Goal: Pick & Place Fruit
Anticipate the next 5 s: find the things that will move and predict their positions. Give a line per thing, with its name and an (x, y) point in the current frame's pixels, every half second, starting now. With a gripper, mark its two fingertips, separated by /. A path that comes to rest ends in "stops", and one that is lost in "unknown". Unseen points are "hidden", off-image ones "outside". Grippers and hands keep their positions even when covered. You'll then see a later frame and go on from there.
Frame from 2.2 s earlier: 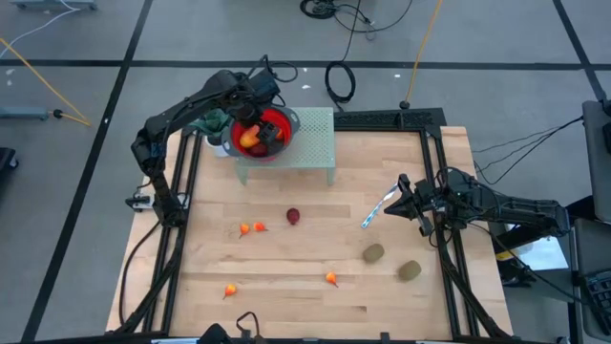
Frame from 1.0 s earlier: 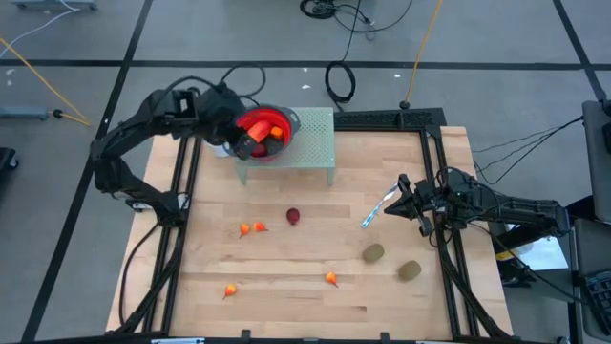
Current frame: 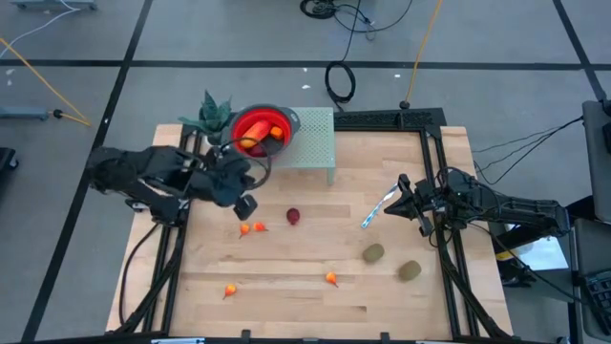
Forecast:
robot's left gripper: (255, 179)/(255, 179) (270, 202)/(270, 202) (278, 219)/(278, 220) (271, 222)/(271, 222) (258, 219)/(258, 219) (248, 219)/(248, 219) (243, 217)/(243, 218) (239, 215)/(239, 216) stops
robot's right gripper: (386, 210)/(386, 210) (388, 207)/(388, 207) (386, 208)/(386, 208) (386, 208)/(386, 208) (385, 208)/(385, 208) (385, 205)/(385, 205) (385, 201)/(385, 201) (388, 197)/(388, 197) (380, 198)/(380, 198) (364, 231)/(364, 231) (363, 252)/(363, 252)

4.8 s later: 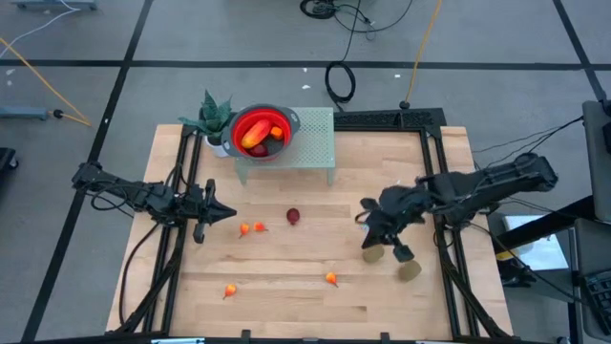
brown kiwi: (373, 253) (373, 253) (373, 253) (373, 253) hidden hidden hidden hidden hidden hidden (339, 231)
robot's right gripper: (362, 249)/(362, 249) (368, 255)/(368, 255) (373, 252)/(370, 246) (375, 261)/(369, 245) (378, 265)/(370, 246) (377, 264)/(370, 245) (377, 264)/(370, 246) (372, 262)/(367, 248) (365, 264)/(361, 252) (348, 264)/(344, 251) (336, 240)/(331, 226)

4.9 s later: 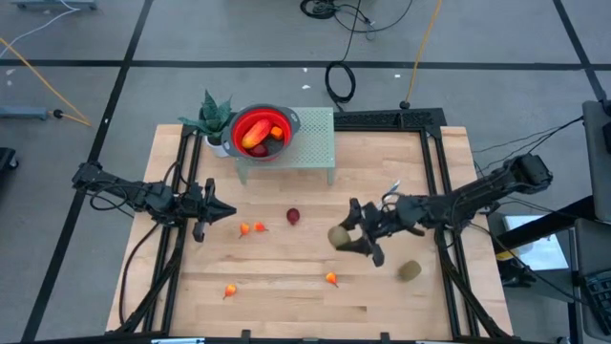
brown kiwi: (339, 237) (341, 208) (343, 188) (344, 181) (339, 164) (330, 152) (310, 153) (294, 161) (292, 165) stops
robot's left gripper: (237, 211)/(236, 212) (237, 211)/(236, 213) (237, 211)/(236, 213) (237, 211)/(236, 213) (237, 211)/(236, 212) (232, 194)/(232, 195) (231, 181)/(231, 182) (240, 173)/(239, 178) (268, 164)/(272, 180) (288, 158)/(295, 175) (289, 155)/(298, 172)
robot's right gripper: (336, 246)/(331, 232) (338, 211)/(334, 201) (340, 183)/(337, 183) (340, 180)/(339, 177) (334, 163)/(337, 154) (322, 157)/(327, 142) (300, 162)/(304, 145) (286, 168)/(290, 151) (286, 169)/(289, 154) stops

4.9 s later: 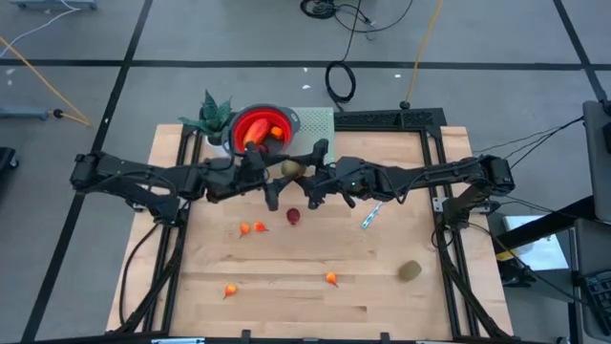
brown kiwi: (294, 168) (294, 168) (294, 168) (289, 166) (275, 150) (261, 135) (251, 124) (259, 132) (264, 138) (265, 141) (269, 144)
robot's left gripper: (290, 156)/(298, 173) (291, 155)/(298, 171) (292, 159)/(296, 170) (284, 159)/(289, 170) (266, 146)/(272, 156) (247, 125)/(255, 134) (247, 116)/(256, 125) (260, 124)/(268, 132) (261, 133)/(269, 142) (263, 135)/(271, 144) (257, 129)/(269, 143)
robot's right gripper: (289, 173)/(291, 158) (289, 174)/(290, 159) (289, 175)/(291, 159) (289, 177)/(292, 157) (299, 160)/(308, 142) (306, 157)/(311, 149) (312, 157)/(312, 156) (317, 164)/(317, 164) stops

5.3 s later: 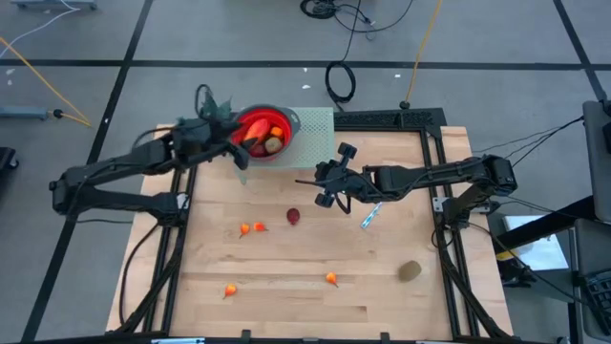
robot's left gripper: (245, 124)/(258, 137) (232, 144)/(240, 154) (231, 160)/(233, 162) (232, 177)/(232, 177) (235, 189)/(235, 189) (236, 201)/(236, 202) (234, 205)/(234, 206) stops
robot's right gripper: (318, 164)/(318, 164) (318, 165)/(318, 165) (313, 181)/(313, 181) (332, 214)/(332, 214) (359, 232)/(359, 232) (387, 244)/(387, 244) (412, 272)/(412, 272) (415, 273)/(415, 272) (420, 278)/(411, 268) (419, 282)/(406, 265) (415, 280)/(403, 264)

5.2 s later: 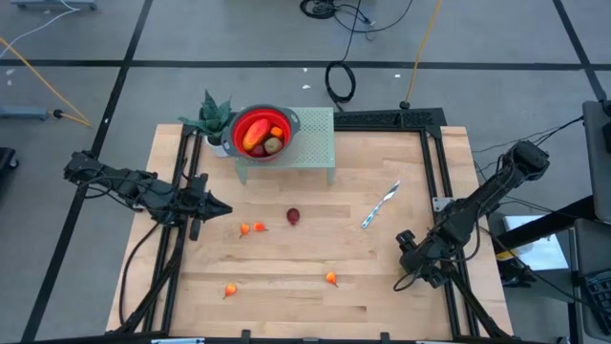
brown kiwi: hidden hidden (364, 264) (350, 226) (353, 208) (360, 204) (372, 211) (388, 226) (414, 249) (381, 217) (361, 198)
robot's right gripper: (414, 279)/(403, 263) (402, 285)/(395, 273) (363, 270)/(358, 259) (349, 231)/(346, 221) (351, 215)/(349, 202) (358, 209)/(359, 193) (359, 208)/(362, 191) (369, 218)/(362, 204) (421, 259)/(405, 244) (399, 240)/(386, 223) (352, 194)/(354, 183)

